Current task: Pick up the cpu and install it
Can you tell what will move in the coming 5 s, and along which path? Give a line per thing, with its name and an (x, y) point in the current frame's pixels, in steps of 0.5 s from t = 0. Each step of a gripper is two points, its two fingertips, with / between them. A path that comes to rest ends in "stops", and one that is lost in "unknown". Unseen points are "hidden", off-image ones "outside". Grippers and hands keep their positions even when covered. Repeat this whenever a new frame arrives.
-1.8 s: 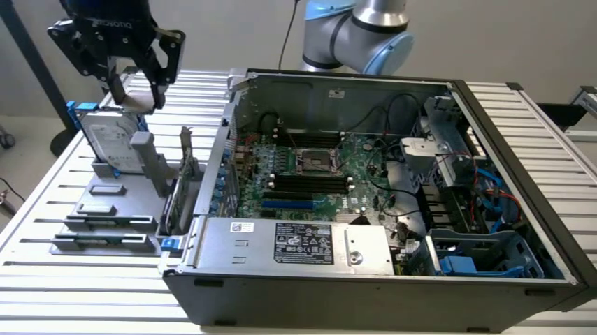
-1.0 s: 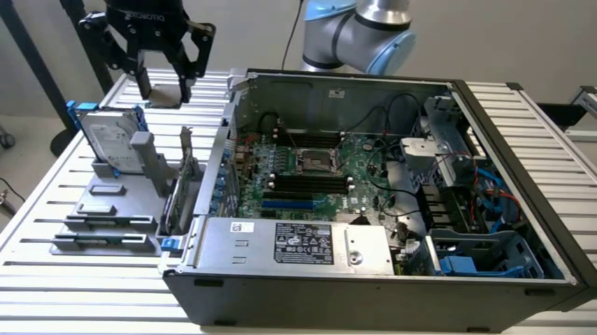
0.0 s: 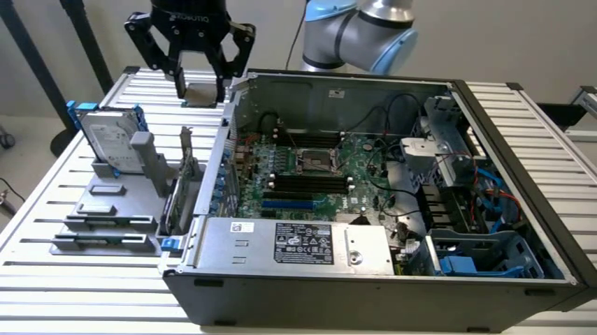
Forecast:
silver cpu chip: (201, 96) (218, 96) (235, 98) (253, 100) (267, 100) (281, 100) (295, 100) (309, 100) (314, 102) (317, 104) (320, 106)
gripper: (217, 99)/(184, 96) (234, 99)/(201, 96) (251, 100)/(218, 98) (268, 104)/(235, 101) (284, 106)/(253, 103) (298, 105)/(268, 103) (310, 105)/(282, 103) (322, 105)/(294, 102) (328, 105)/(302, 102) (332, 105)/(306, 103) (333, 109)/(307, 107)

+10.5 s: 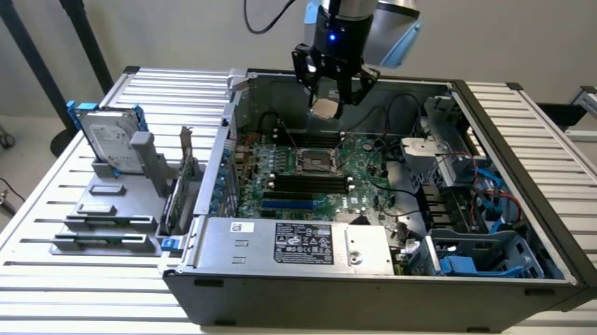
silver cpu chip: (325, 110) (325, 112) (325, 114) (326, 115) (326, 117) (326, 118) (323, 119) (321, 119) stops
gripper: (337, 116)/(313, 106) (337, 117)/(315, 107) (337, 119)/(316, 108) (337, 122)/(317, 110) (336, 125)/(318, 111) (336, 127)/(320, 112) (333, 127)/(318, 112) (329, 128)/(316, 112) (325, 128)/(313, 112) stops

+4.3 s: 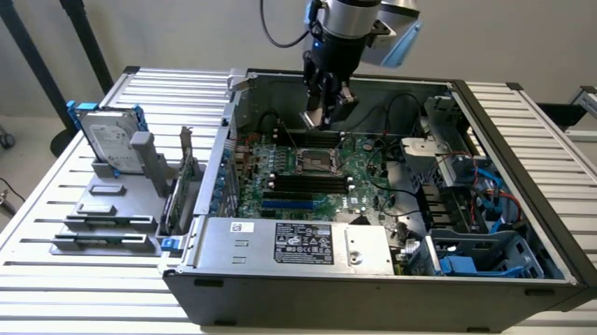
silver cpu chip: (316, 119) (317, 120) (317, 122) (318, 123) (318, 124) (319, 125) (319, 127) (319, 129) (319, 132) (319, 136) (318, 139)
gripper: (323, 129)/(312, 112) (323, 130)/(314, 113) (322, 132)/(315, 115) (322, 134)/(317, 116) (322, 135)/(319, 118) (322, 137)/(320, 119) (322, 138)/(321, 121) (322, 142)/(321, 125) (321, 145)/(320, 128) (320, 149)/(319, 132) (320, 151)/(320, 134)

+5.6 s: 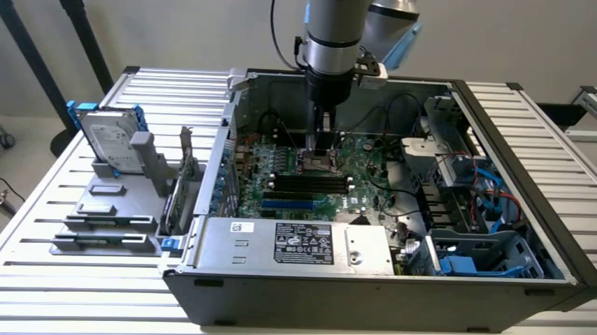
silver cpu chip: (318, 142) (318, 145) (318, 148) (317, 151) (317, 154) stops
gripper: (320, 154)/(319, 137) (319, 157)/(318, 140) (319, 159)/(318, 142) (319, 162)/(317, 146) (318, 164)/(316, 148) stops

